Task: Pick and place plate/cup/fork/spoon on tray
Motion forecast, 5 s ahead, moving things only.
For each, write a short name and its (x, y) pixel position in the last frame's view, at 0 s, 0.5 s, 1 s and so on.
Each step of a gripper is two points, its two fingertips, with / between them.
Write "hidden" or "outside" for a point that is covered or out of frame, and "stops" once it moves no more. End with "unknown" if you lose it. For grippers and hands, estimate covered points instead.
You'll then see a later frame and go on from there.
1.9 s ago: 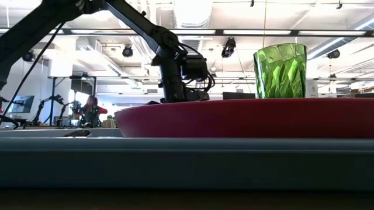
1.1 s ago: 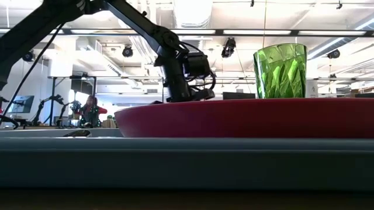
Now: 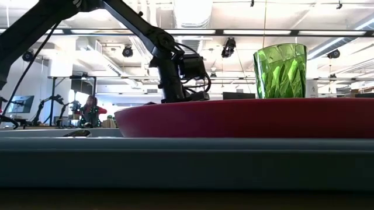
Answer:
robot's left gripper: (176, 139)/(183, 137) (177, 146)/(177, 146) (175, 132)/(175, 132) (176, 76)/(176, 76) (176, 98)/(179, 97) (171, 121)/(180, 119) (174, 123)/(183, 121) (172, 125)/(181, 122) (163, 125)/(171, 122) (168, 120)/(175, 117) (160, 134)/(167, 132)

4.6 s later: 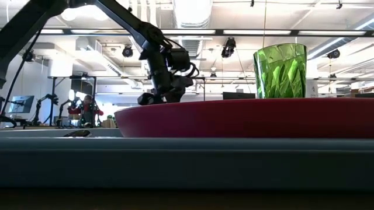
robot's left gripper: (168, 121)/(175, 118) (169, 129)/(176, 127) (172, 124)/(178, 122) (169, 134)/(176, 132) (168, 137)/(172, 137) (170, 138)/(170, 138) (175, 110)/(175, 110) (169, 112)/(169, 112) (167, 122)/(169, 122) (166, 123)/(174, 121) (161, 126)/(168, 125)

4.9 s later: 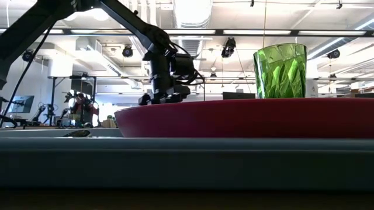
metal fork: hidden hidden hidden hidden hidden (132, 57) (122, 30) (126, 33) (123, 56) (92, 60) (84, 90)
robot's left gripper: (162, 125)/(170, 124) (159, 131)/(166, 130) (163, 140)/(170, 138) (163, 143)/(163, 143) (170, 112)/(170, 112) (137, 60)/(137, 60) (125, 26)/(125, 26) (132, 37)/(132, 37) (136, 61)/(136, 61) (107, 65)/(107, 65) (99, 92)/(99, 92)

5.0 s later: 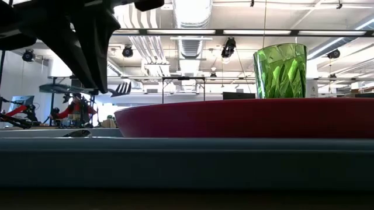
metal fork: (84, 90) (73, 114) (79, 133) (81, 136) (83, 140) hidden hidden hidden hidden hidden hidden
robot's left gripper: (99, 92)/(99, 92) (89, 111)/(89, 111) (87, 136)/(87, 136) (87, 140)/(87, 140) (90, 148)/(92, 147) (112, 126)/(120, 123) (88, 87)/(94, 85) (60, 69)/(65, 68) (54, 70)/(58, 69) (49, 84)/(53, 83) (41, 92)/(46, 92)
robot's right gripper: outside outside outside outside outside outside outside outside (368, 23)/(368, 23) outside outside

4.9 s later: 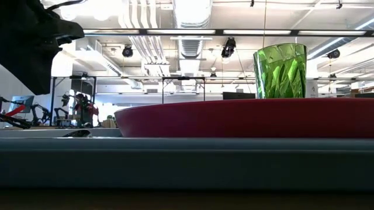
metal fork: hidden hidden hidden hidden hidden hidden hidden hidden (114, 139) (131, 138) (138, 137)
grey-blue tray: (187, 160) (187, 160) (187, 160) (187, 160) (187, 160) (187, 160) (187, 160) (187, 158) (189, 155) (190, 150) (191, 148)
red plate: (252, 120) (252, 120) (252, 120) (252, 120) (252, 120) (252, 120) (252, 120) (256, 121) (262, 123) (271, 124) (274, 124)
green faceted cup: (281, 82) (281, 82) (281, 82) (281, 82) (281, 82) (281, 82) (281, 82) (282, 83) (285, 86) (293, 89) (294, 89)
metal spoon: (75, 135) (75, 135) (75, 135) (75, 135) (75, 135) (75, 135) (75, 135) (79, 135) (90, 135) (110, 133) (116, 133)
robot's left gripper: (41, 92)/(46, 92) (42, 89)/(46, 88) (39, 86)/(43, 85) (26, 87)/(30, 86) (2, 2)/(3, 1) outside outside outside outside (13, 148)/(13, 148) outside

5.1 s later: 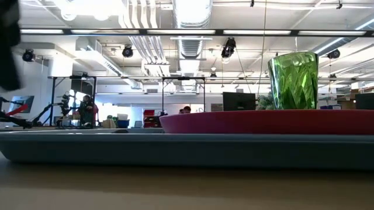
grey-blue tray: (191, 148) (191, 148) (191, 148) (191, 148) (191, 148) (191, 148) (191, 148) (192, 147) (195, 146) stops
green faceted cup: (294, 89) (294, 89) (294, 89) (294, 89) (294, 89) (294, 89) (294, 89) (290, 90) (285, 93) (280, 94) (278, 95)
robot's left gripper: (16, 91)/(16, 91) outside outside outside outside outside outside stops

